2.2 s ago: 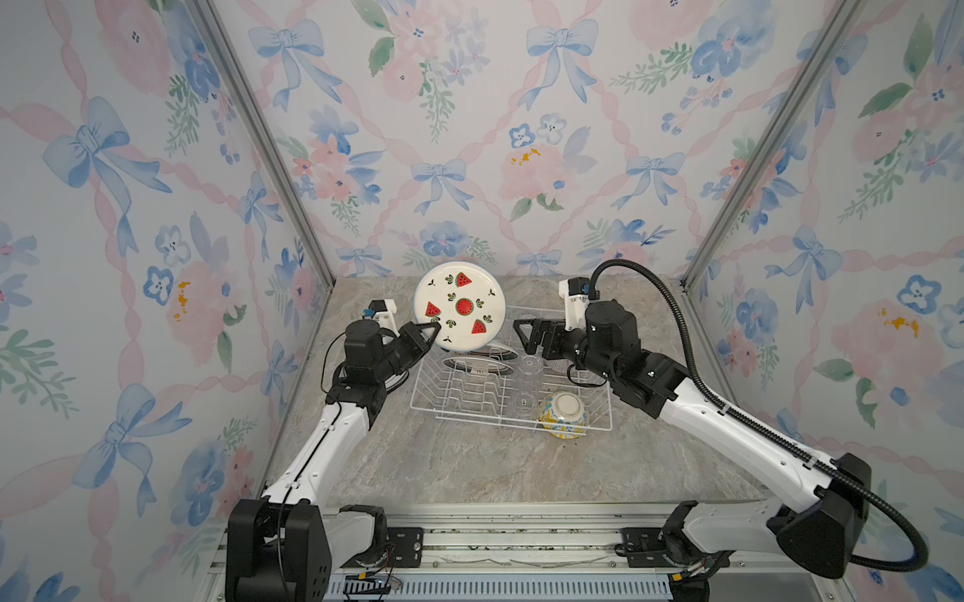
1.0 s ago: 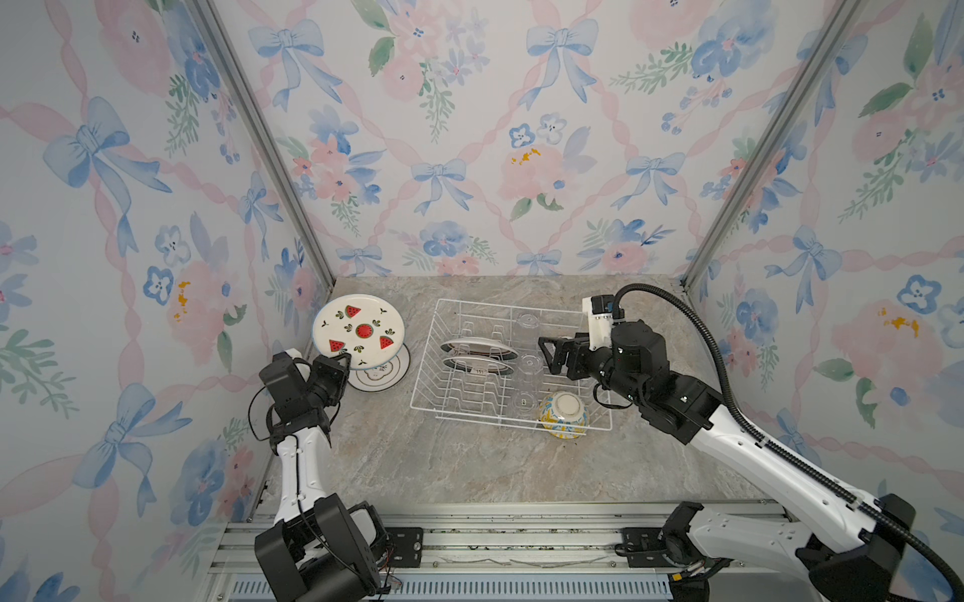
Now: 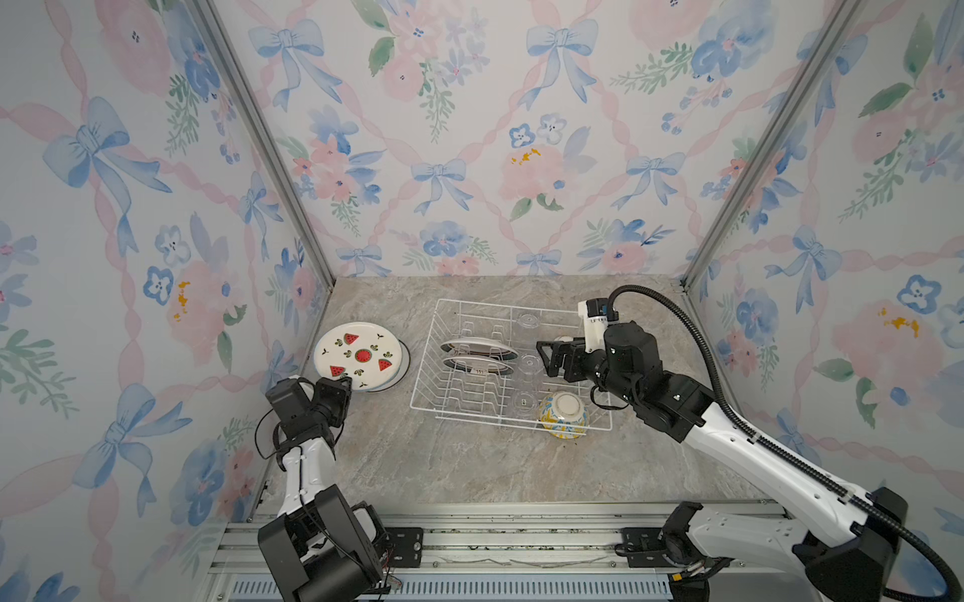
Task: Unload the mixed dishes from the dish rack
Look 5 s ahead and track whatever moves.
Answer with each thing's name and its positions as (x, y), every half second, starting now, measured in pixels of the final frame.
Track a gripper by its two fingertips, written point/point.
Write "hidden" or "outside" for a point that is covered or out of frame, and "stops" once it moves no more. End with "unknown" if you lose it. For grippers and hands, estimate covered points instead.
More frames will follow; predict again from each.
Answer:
robot's left gripper: (348, 383)/(349, 380) (348, 387)/(349, 384) (351, 388)/(352, 385) (357, 375)/(358, 372) (357, 380)/(364, 362) (357, 392)/(370, 360) (352, 391)/(369, 360) (340, 392)/(365, 364) (325, 390)/(357, 364) (339, 381)/(372, 358) (366, 398)/(394, 378)
robot's right gripper: (538, 344)/(573, 340) (535, 346)/(570, 342) (540, 352)/(575, 349) (543, 351)/(577, 348) (545, 351)/(579, 349) (547, 351)/(581, 349) (547, 353)/(581, 351) (551, 354)/(585, 353) (559, 356)/(593, 354) (547, 372)/(579, 366) (518, 374)/(552, 366)

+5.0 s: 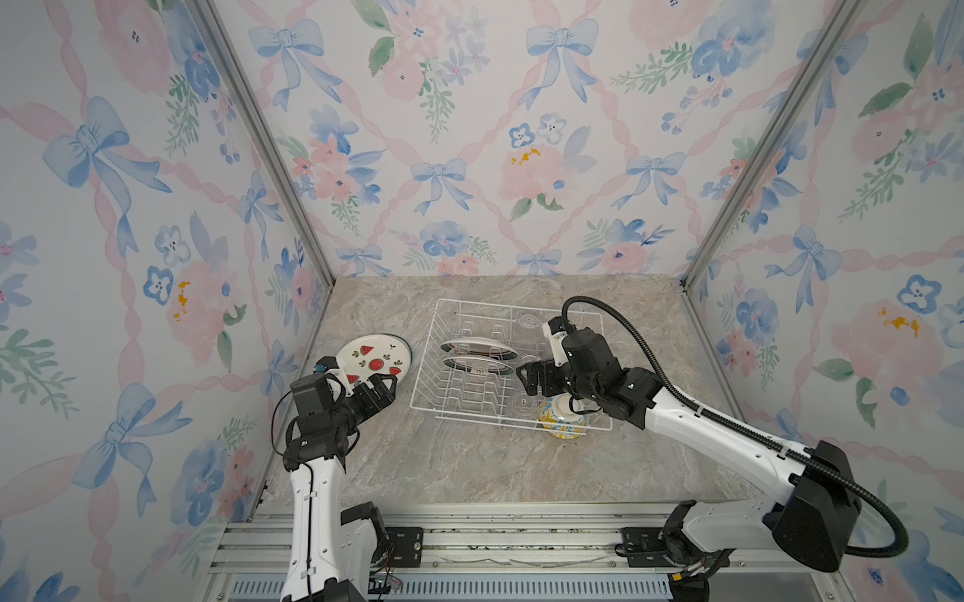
small green-rimmed plate: (479, 364) (479, 364) (479, 364) (479, 364) (479, 364) (478, 365) (476, 365) (476, 360) (477, 350) (469, 342) (473, 330)
robot's right gripper: (517, 372)/(551, 364) (497, 360)/(531, 350) (491, 363)/(521, 353) (481, 367)/(508, 353) (471, 372)/(491, 356) (475, 370)/(487, 358) (479, 362)/(483, 356) (487, 360)/(489, 357) (495, 351)/(497, 349) (500, 339)/(502, 338) (509, 333)/(511, 333)

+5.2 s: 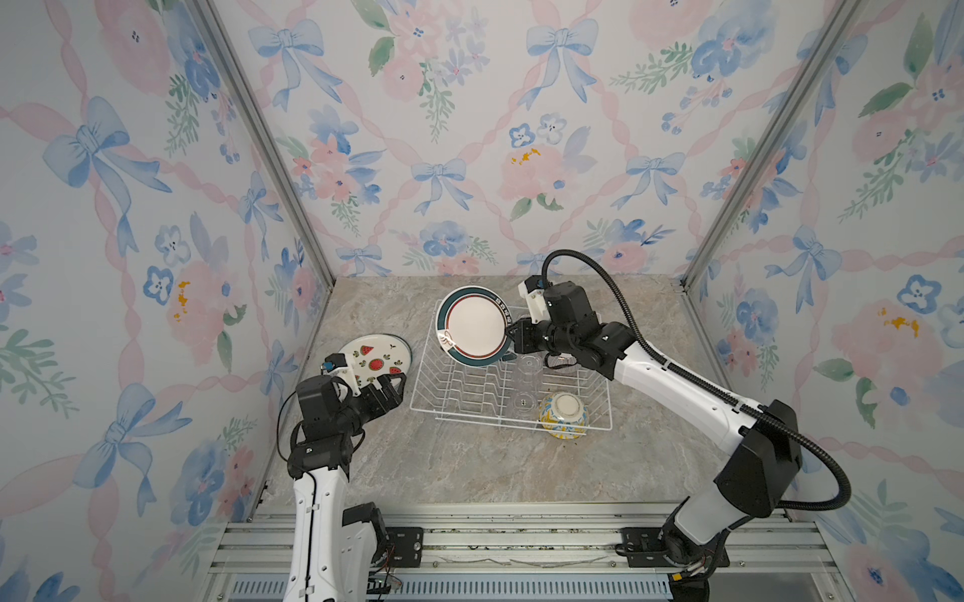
small green-rimmed plate: (474, 327) (468, 321) (470, 324) (468, 317) (467, 315) (470, 319) (464, 324) (459, 332) (459, 327) (436, 321) (387, 324)
robot's left gripper: (375, 391)/(404, 376) (383, 384)/(408, 369) (393, 370)/(414, 357) (414, 353)/(429, 343) (426, 352)/(442, 341) (432, 346)/(448, 334) (441, 339)/(452, 329) (445, 338)/(453, 330) (448, 332)/(449, 331) (441, 331)/(442, 330) (373, 333)/(374, 331)
robot's right gripper: (506, 331)/(507, 330) (503, 327)/(505, 327) (503, 329)/(505, 329) (502, 325)/(504, 325) (500, 323)/(502, 323) (503, 333)/(504, 333) (497, 337)/(498, 337) (491, 344)/(493, 345) (489, 333)/(490, 334) (485, 332)/(508, 335) (511, 341)/(539, 337)

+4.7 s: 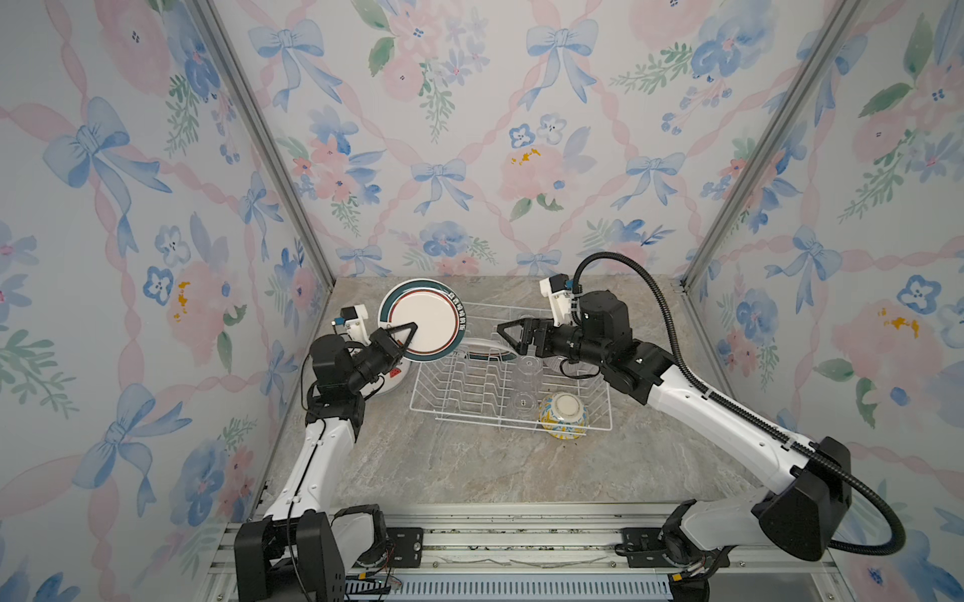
small green-rimmed plate: (422, 319) (361, 329) (353, 349) (361, 351) (369, 357) stops
robot's left gripper: (414, 329)/(415, 327) (355, 343)/(356, 340) (345, 362)/(346, 360) (355, 359)/(357, 356) (356, 361)/(368, 350) (334, 380)/(366, 357) (320, 376)/(356, 352) (361, 383)/(395, 365) (389, 395)/(418, 380) (401, 387)/(427, 374) (399, 386)/(425, 372)
robot's right gripper: (498, 328)/(525, 327) (522, 351)/(551, 346) (551, 351)/(583, 347) (562, 358)/(596, 355) (570, 364)/(604, 360) (577, 367)/(610, 363) (573, 373)/(607, 369) (539, 373)/(574, 361) (507, 373)/(541, 357) (486, 358)/(517, 336) (480, 358)/(496, 338)

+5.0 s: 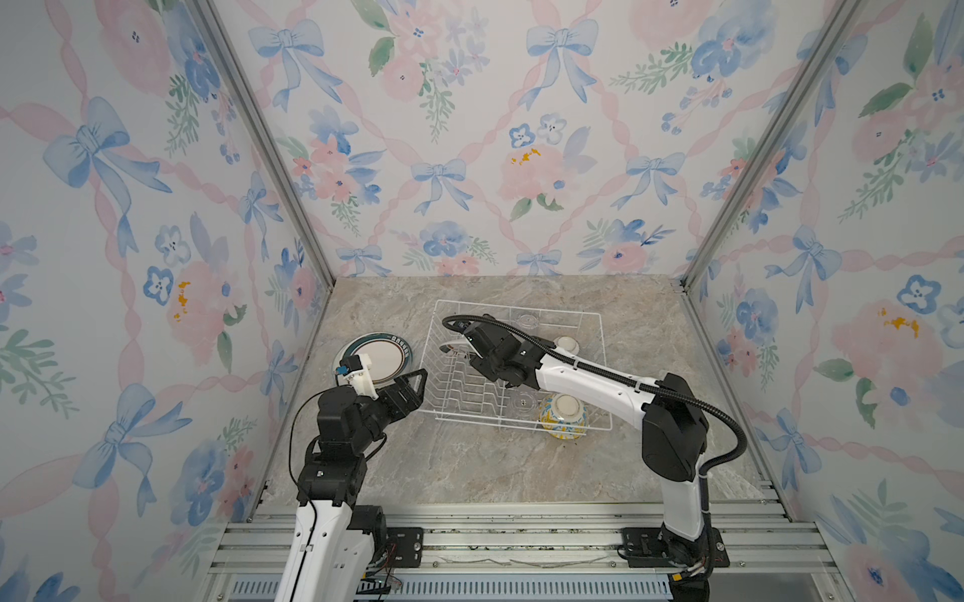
large green-rimmed plate: (479, 351) (479, 351) (479, 351) (479, 350) (481, 346) (484, 341) (486, 339) (482, 334) (477, 329) (486, 323) (491, 318)
robot's right gripper: (480, 358)/(497, 338) (480, 353)/(491, 338) (481, 349)/(489, 338) (483, 347)/(489, 339) (489, 343)/(494, 338) (497, 338)/(500, 334) (504, 336)/(506, 333) (505, 328)/(507, 326) (505, 327)/(508, 326) (519, 321)/(521, 320) (528, 323)/(531, 323)

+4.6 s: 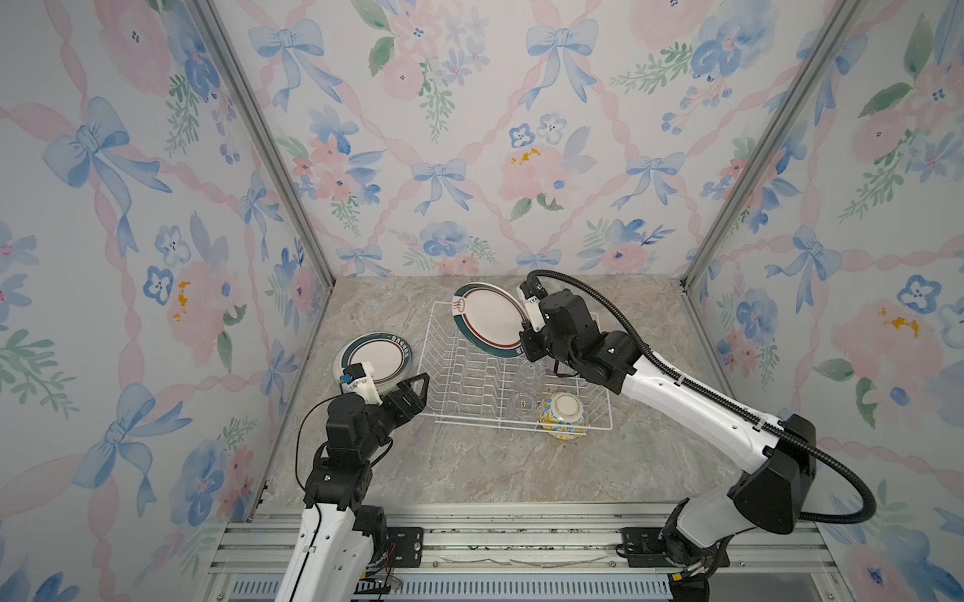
large green-rimmed plate: (491, 321) (491, 317) (490, 317) (488, 319) (487, 320) (481, 324) (475, 328) (476, 323) (473, 330) (456, 335) (422, 334)
robot's left gripper: (403, 392)/(427, 376) (410, 390)/(433, 374) (429, 384)/(451, 369) (446, 374)/(469, 361) (450, 365)/(473, 351) (455, 357)/(472, 347) (453, 348)/(464, 342) (456, 341)/(457, 339) (455, 343)/(456, 342) (445, 355)/(446, 354) (403, 352)/(404, 350)
robot's right gripper: (524, 323)/(526, 322) (526, 324)/(529, 324) (524, 329)/(527, 329) (522, 332)/(523, 332) (518, 334)/(520, 334) (512, 337)/(514, 337) (506, 341)/(508, 341) (505, 338)/(507, 338) (500, 339)/(511, 344) (492, 335)/(515, 343) (502, 332)/(527, 336)

